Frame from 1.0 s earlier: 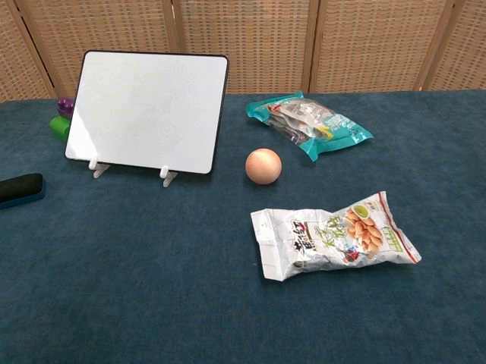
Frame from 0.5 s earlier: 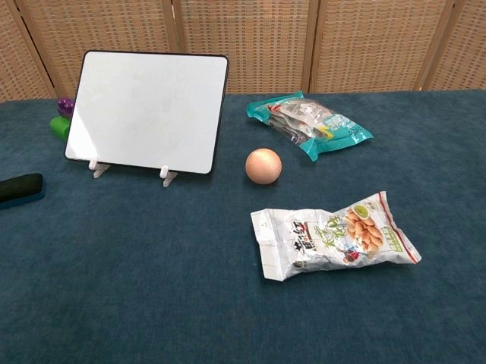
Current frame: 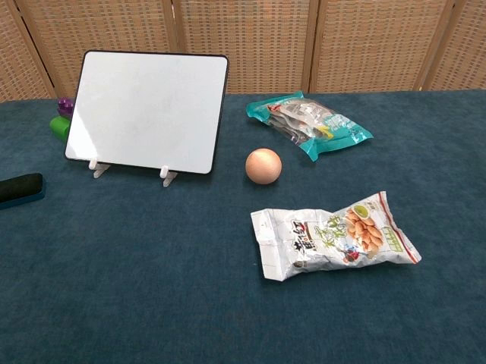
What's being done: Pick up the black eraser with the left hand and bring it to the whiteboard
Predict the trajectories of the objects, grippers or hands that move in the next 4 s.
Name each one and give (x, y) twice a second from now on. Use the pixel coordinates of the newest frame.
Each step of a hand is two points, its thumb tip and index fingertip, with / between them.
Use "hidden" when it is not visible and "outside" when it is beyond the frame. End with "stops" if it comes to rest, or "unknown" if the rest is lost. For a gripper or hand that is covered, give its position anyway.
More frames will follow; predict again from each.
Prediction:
black eraser with blue base: (15, 191) (15, 191) (15, 191) (14, 193) (12, 168) (42, 83) (90, 73) (109, 92) (116, 98)
left robot hand: outside (5, 191)/(5, 162) (11, 201)/(11, 175) (17, 207)/(13, 180) (17, 181)/(13, 153) (55, 102)/(44, 64) (102, 89)/(95, 53) (118, 107)/(112, 74) (124, 108)/(111, 42)

